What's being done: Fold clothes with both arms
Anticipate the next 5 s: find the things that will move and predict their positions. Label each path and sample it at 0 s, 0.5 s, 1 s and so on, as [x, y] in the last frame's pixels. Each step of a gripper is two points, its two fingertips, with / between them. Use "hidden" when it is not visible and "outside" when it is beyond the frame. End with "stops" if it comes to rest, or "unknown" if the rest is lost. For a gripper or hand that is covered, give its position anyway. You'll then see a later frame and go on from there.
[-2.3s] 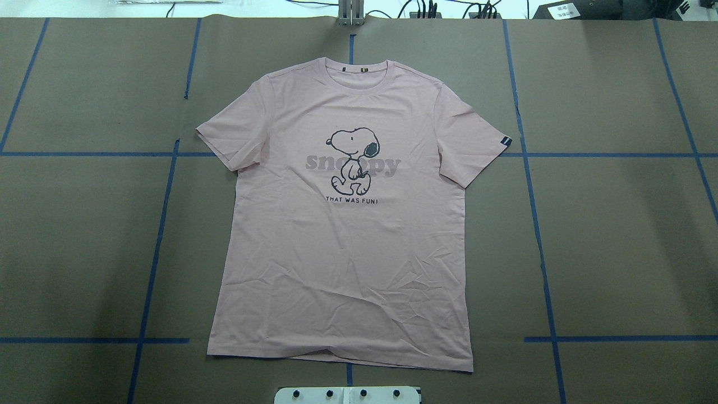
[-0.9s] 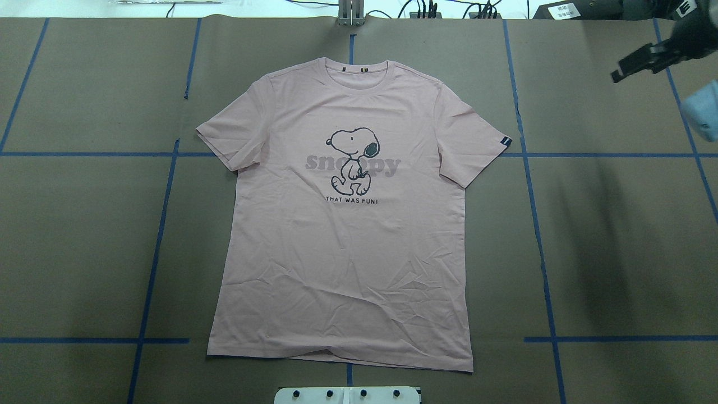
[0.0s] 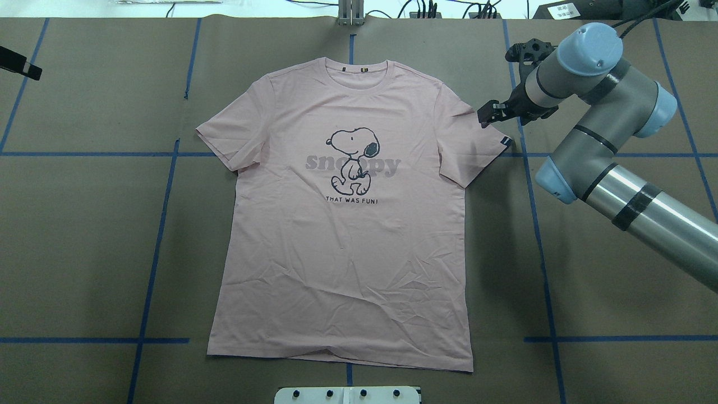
robot's left gripper: [0, 65]/[39, 75] [2, 65]/[40, 75] [3, 64]/[41, 74] [3, 65]/[41, 75] [2, 65]/[40, 75] [3, 64]/[41, 74] [44, 71]/[84, 79] [140, 102]/[181, 104] [175, 128]/[212, 125] [183, 133]/[217, 131] [194, 132]/[217, 131]
robot's right gripper: [483, 125]/[519, 123] [486, 138]/[519, 135] [493, 139]/[503, 138] [475, 126]/[476, 126] [416, 106]/[416, 106] [391, 107]/[391, 107] [377, 113]/[402, 110] [420, 121]/[461, 121] [459, 118]/[500, 117] [467, 117]/[509, 116] [469, 116]/[510, 115]

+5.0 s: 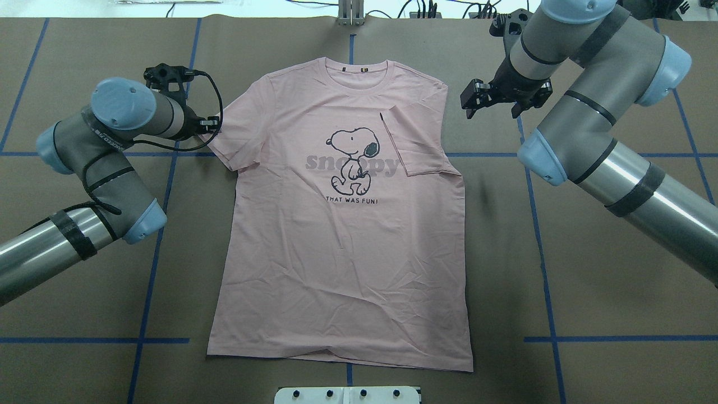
robot's left gripper: [195, 132]/[217, 131] [211, 128]/[211, 128] [252, 110]/[252, 110] [322, 117]/[322, 117] [326, 119]/[330, 118] [306, 134]/[339, 123] [250, 173]/[293, 164] [212, 193]/[256, 186] [207, 197]/[252, 190] stops
robot's right gripper: [469, 116]/[510, 115] [470, 116]/[512, 116] [471, 117]/[512, 116] [470, 116]/[512, 116] [470, 116]/[511, 115] [469, 135]/[511, 136] [474, 226]/[518, 230] [460, 327]/[505, 335] [457, 365]/[501, 371] [448, 357]/[492, 364] [446, 353]/[489, 360]

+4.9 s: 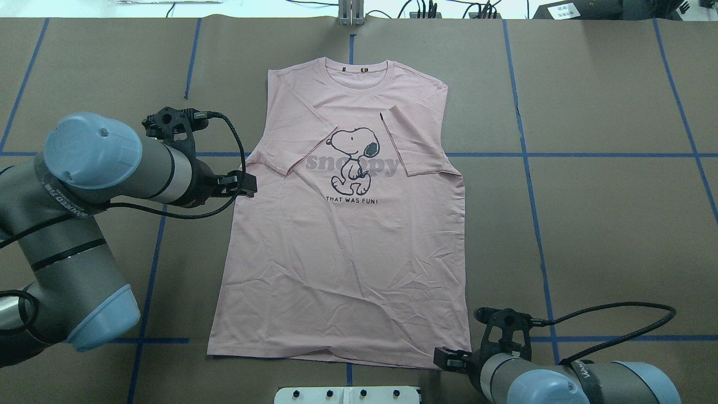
pink Snoopy T-shirt: [347, 220] [347, 220] [347, 220] [347, 220] [347, 220] [347, 220] [347, 220] [347, 220] [347, 220] [347, 220] [345, 241]
robot's left gripper: [207, 198]/[251, 192] [208, 198]/[252, 192] [209, 200]/[253, 194] [213, 207]/[257, 202] [208, 237]/[252, 228] [208, 325]/[249, 310] [199, 343]/[242, 329] [200, 348]/[239, 335] [215, 345]/[229, 340] [220, 345]/[222, 344] [216, 368]/[217, 368]
robot's right gripper: [445, 353]/[489, 360] [451, 355]/[482, 360] [457, 354]/[476, 357] [465, 354]/[466, 354] [462, 351]/[463, 351] [461, 347]/[462, 348] [460, 347]/[461, 347] [460, 347]/[461, 347] [460, 347]/[461, 347] [460, 345]/[461, 345] [466, 371]/[467, 371]

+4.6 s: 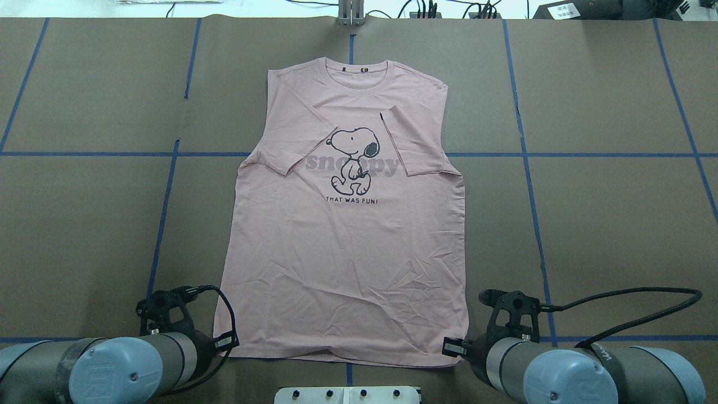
pink Snoopy T-shirt: [347, 220] [346, 249] [351, 279] [350, 264] [350, 249] [349, 233] [348, 217] [347, 210] stops
robot's left gripper: [220, 347]/[221, 346] [216, 380]/[217, 380] outside outside [206, 316]/[207, 316] [208, 238]/[209, 238] [214, 187]/[215, 187] [214, 167]/[216, 167] [220, 159]/[221, 159] [222, 155]/[223, 154] [224, 156]/[229, 155]
robot's right gripper: [460, 346]/[461, 346] [472, 386]/[473, 386] outside [491, 393]/[492, 393] [481, 301]/[482, 302] [467, 232]/[468, 233] [465, 184]/[466, 184] [458, 156]/[458, 156] [459, 141]/[460, 141] [447, 138]/[448, 138] [444, 139]/[446, 139]

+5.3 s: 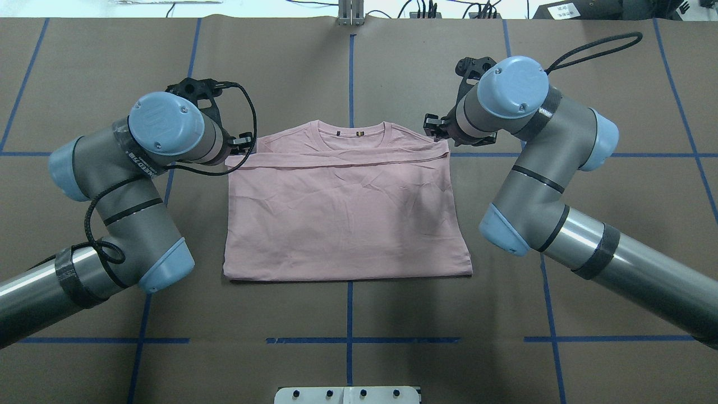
pink Snoopy T-shirt: [347, 205] [347, 205] [347, 205] [347, 205] [347, 205] [351, 208] [382, 242] [403, 278] stops
robot's left gripper: [215, 156]/[242, 151] [209, 154]/[251, 146] [211, 152]/[254, 141] [212, 152]/[256, 141] [211, 153]/[255, 142] [212, 154]/[255, 143] [211, 154]/[255, 143] [213, 155]/[257, 144] [233, 207]/[276, 191] [258, 285]/[298, 264] [254, 301]/[292, 280]
robot's right gripper: [438, 139]/[453, 142] [438, 159]/[479, 169] [446, 233]/[488, 239] [444, 258]/[484, 262] [453, 263]/[470, 264] [469, 265]/[469, 265] [499, 331]/[499, 331] [497, 403]/[506, 403] [459, 347]/[500, 353] [441, 278]/[489, 290] [434, 266]/[482, 279]

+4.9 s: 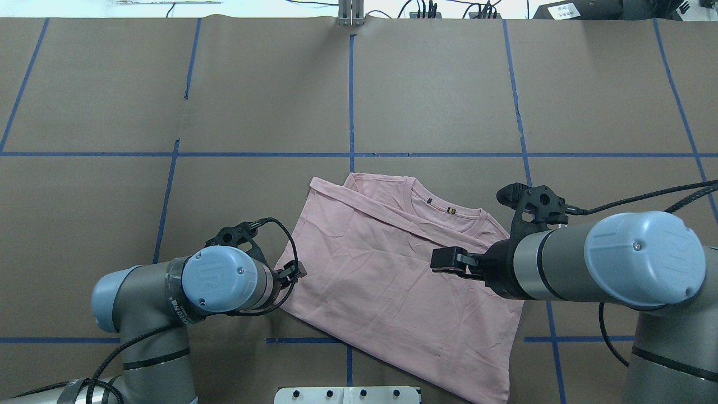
pink Snoopy T-shirt: [404, 281] [404, 281] [404, 280] [396, 274] [376, 256] [360, 232] [347, 211] [342, 197] stops
robot's left gripper: [255, 300]/[294, 279] [257, 299]/[290, 281] [273, 288]/[275, 287] [264, 266]/[265, 266] [253, 195]/[253, 194] [255, 133]/[256, 133] [286, 100]/[287, 100] [294, 86]/[298, 84] [281, 94]/[311, 83] [250, 139]/[287, 124] [233, 246]/[271, 222]
robot's right gripper: [436, 267]/[484, 280] [433, 266]/[482, 279] [434, 264]/[482, 277] [437, 256]/[485, 270] [441, 248]/[488, 263] [444, 240]/[492, 255] [446, 235]/[493, 251] [445, 234]/[492, 250] [444, 235]/[491, 250] [438, 236]/[485, 252] [436, 241]/[482, 256]

